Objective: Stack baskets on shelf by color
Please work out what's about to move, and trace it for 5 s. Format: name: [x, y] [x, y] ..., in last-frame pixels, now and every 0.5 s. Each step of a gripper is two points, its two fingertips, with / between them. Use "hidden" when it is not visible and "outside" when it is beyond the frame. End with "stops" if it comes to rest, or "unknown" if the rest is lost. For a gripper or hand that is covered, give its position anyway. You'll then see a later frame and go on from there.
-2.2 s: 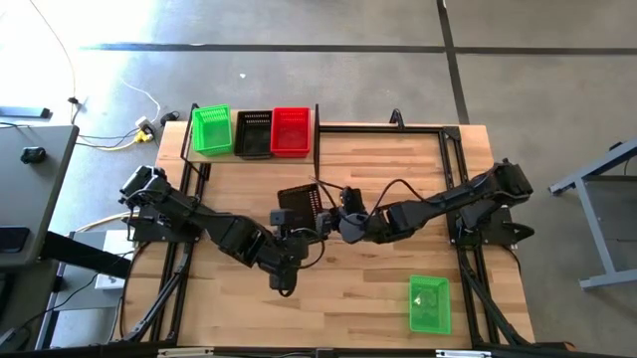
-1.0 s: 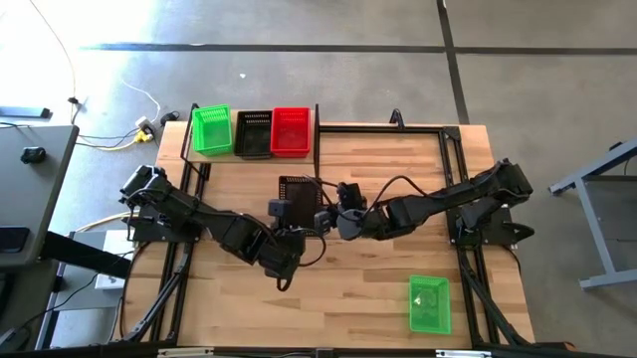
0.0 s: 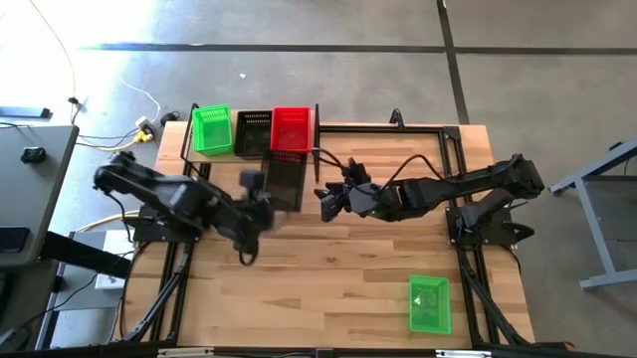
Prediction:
black plastic basket: [283, 181] [247, 132] [235, 116] [240, 111] [248, 114] [251, 125] stops
robot's left gripper: [273, 207]/[273, 207] [239, 160]/[239, 160] [231, 147]/[231, 147] [237, 137]/[237, 137] [242, 136]/[242, 136] [244, 148]/[244, 148] [247, 152]/[247, 152] [243, 143]/[243, 148] [242, 137]/[244, 148] [248, 144]/[251, 155] [258, 175]/[258, 187]
robot's right gripper: [315, 190]/[325, 185] [316, 189]/[325, 183] [320, 171]/[329, 163] [327, 155]/[336, 147] [327, 156]/[336, 147] [328, 151]/[336, 142] [330, 146]/[338, 137] [330, 145]/[338, 137] [328, 155]/[336, 147] [340, 193]/[349, 186] [359, 236]/[368, 230]

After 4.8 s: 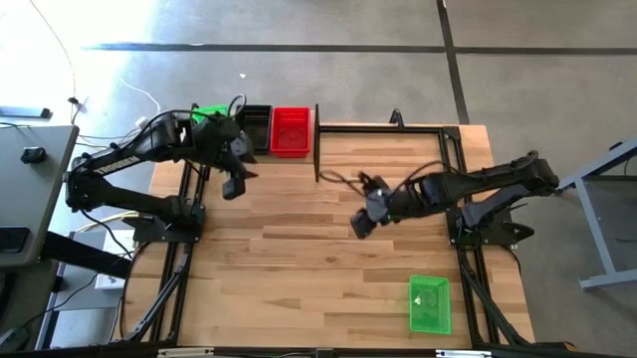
green plastic basket: [430, 304] [430, 304] [430, 304] [430, 304] [430, 304] [430, 304] [430, 304] [416, 301] [390, 277] [356, 240] [326, 210]
robot's left gripper: [256, 164]/[257, 175] [260, 186]/[259, 198] [258, 191]/[259, 203] [258, 194]/[259, 206] [258, 196]/[260, 207] [258, 196]/[260, 207] [260, 197]/[262, 208] [265, 199]/[267, 211] [269, 201]/[271, 212] [279, 212]/[279, 225] [290, 216]/[290, 230]
robot's right gripper: [352, 219]/[361, 212] [378, 258]/[389, 252] [409, 273]/[421, 267] [434, 294]/[446, 287] [444, 300]/[456, 295] [441, 300]/[454, 295] [443, 303]/[452, 300] [437, 296]/[438, 296] [406, 278]/[406, 278] [367, 234]/[367, 234] [342, 207]/[342, 207]

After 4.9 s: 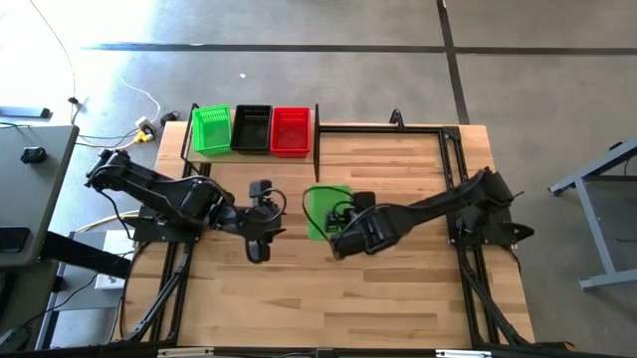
green plastic basket: [329, 213] [313, 198] [308, 201] [305, 202] [298, 201] [291, 201] [257, 165] [223, 138] [211, 125] [206, 121] [207, 122]
robot's left gripper: [286, 214]/[286, 228] [298, 219]/[296, 232] [297, 219]/[294, 231] [294, 227]/[294, 229] [290, 232]/[290, 232] [278, 223]/[278, 223] [249, 196]/[249, 196] [219, 164]/[219, 164] [207, 151]/[207, 151] [202, 147]/[202, 147] [203, 143]/[203, 143]
robot's right gripper: [347, 211]/[347, 211] [329, 197]/[329, 197] [322, 201]/[322, 201] [320, 205]/[320, 205] [317, 206]/[321, 205] [320, 196]/[330, 194] [331, 167]/[341, 163] [331, 153]/[341, 149] [332, 146]/[342, 141] [334, 141]/[343, 136] [334, 139]/[343, 133]

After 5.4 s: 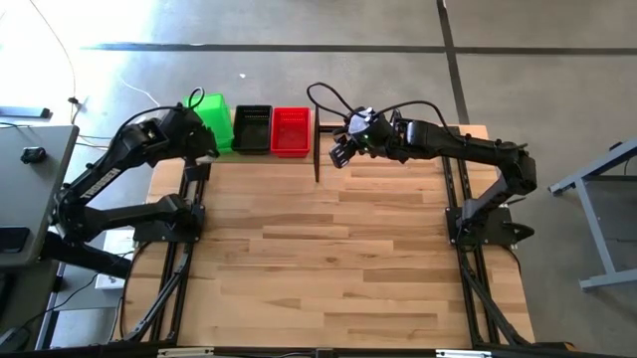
robot's left gripper: [207, 144]/[207, 144] [207, 142]/[207, 142] [206, 140]/[208, 144] [203, 138]/[205, 144] [217, 137]/[218, 143] [220, 139]/[222, 144] [214, 145]/[215, 147] [213, 149]/[214, 150] stops

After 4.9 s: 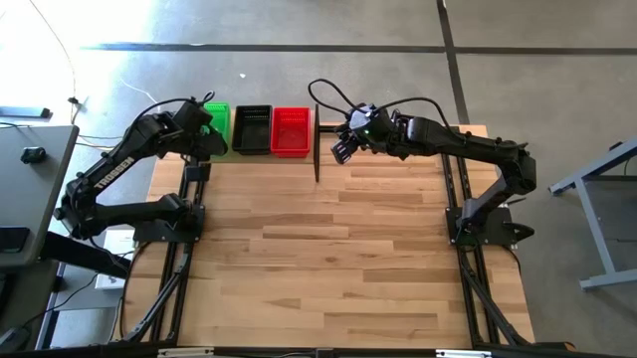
robot's left gripper: [213, 151]/[213, 152] [214, 149]/[214, 154] [211, 145]/[211, 152] [215, 146]/[215, 153] [219, 131]/[221, 139] [229, 159]/[229, 165] [217, 165]/[217, 167] [226, 165]/[226, 165] [236, 156]/[236, 156] [247, 174]/[247, 174] [252, 202]/[252, 202]
robot's right gripper: [337, 134]/[346, 127] [337, 134]/[346, 128] [337, 134]/[346, 128] [337, 134]/[346, 128] [336, 137]/[344, 130] [331, 147]/[339, 139] [323, 154]/[331, 146] [326, 157]/[335, 149] [350, 132]/[358, 124] [387, 120]/[397, 112] [389, 140]/[397, 133]

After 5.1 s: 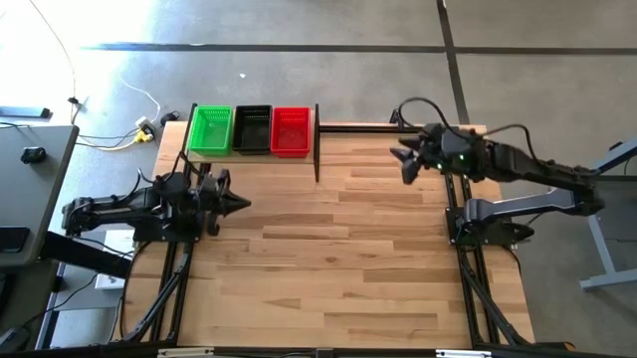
robot's right gripper: [389, 148]/[396, 141] [393, 177]/[398, 169] [396, 191]/[399, 183] stops

